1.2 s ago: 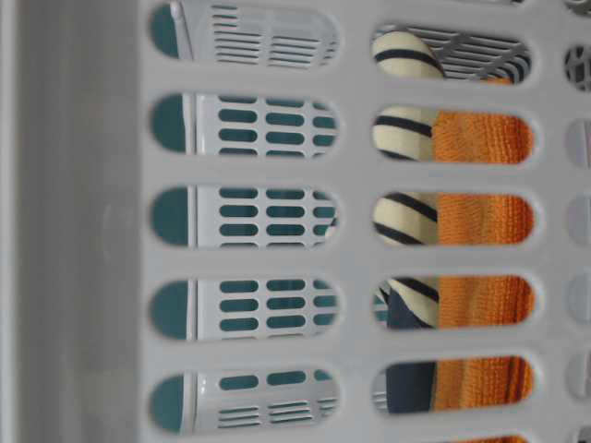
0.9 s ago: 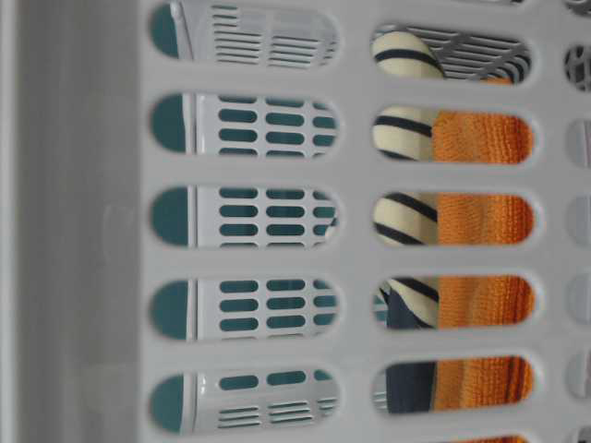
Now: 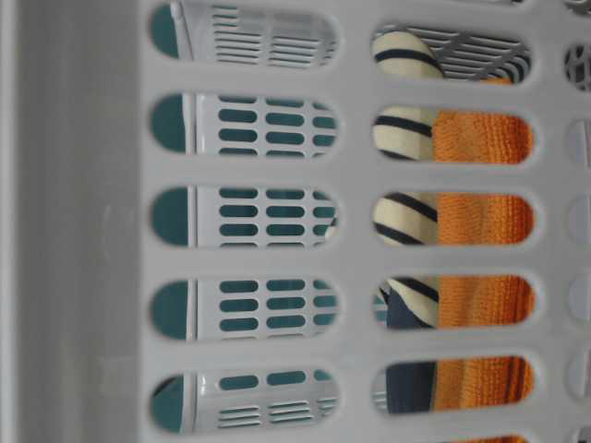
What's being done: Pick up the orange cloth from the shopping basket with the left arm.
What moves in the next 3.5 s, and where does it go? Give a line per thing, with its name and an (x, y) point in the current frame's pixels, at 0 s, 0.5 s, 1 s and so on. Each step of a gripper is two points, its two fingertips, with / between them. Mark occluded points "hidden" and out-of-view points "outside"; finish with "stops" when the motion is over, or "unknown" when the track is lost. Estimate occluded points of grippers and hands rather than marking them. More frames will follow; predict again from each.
gripper: outside (290, 300)/(282, 300) (468, 270)/(445, 275) (506, 269)/(483, 270) outside outside outside outside

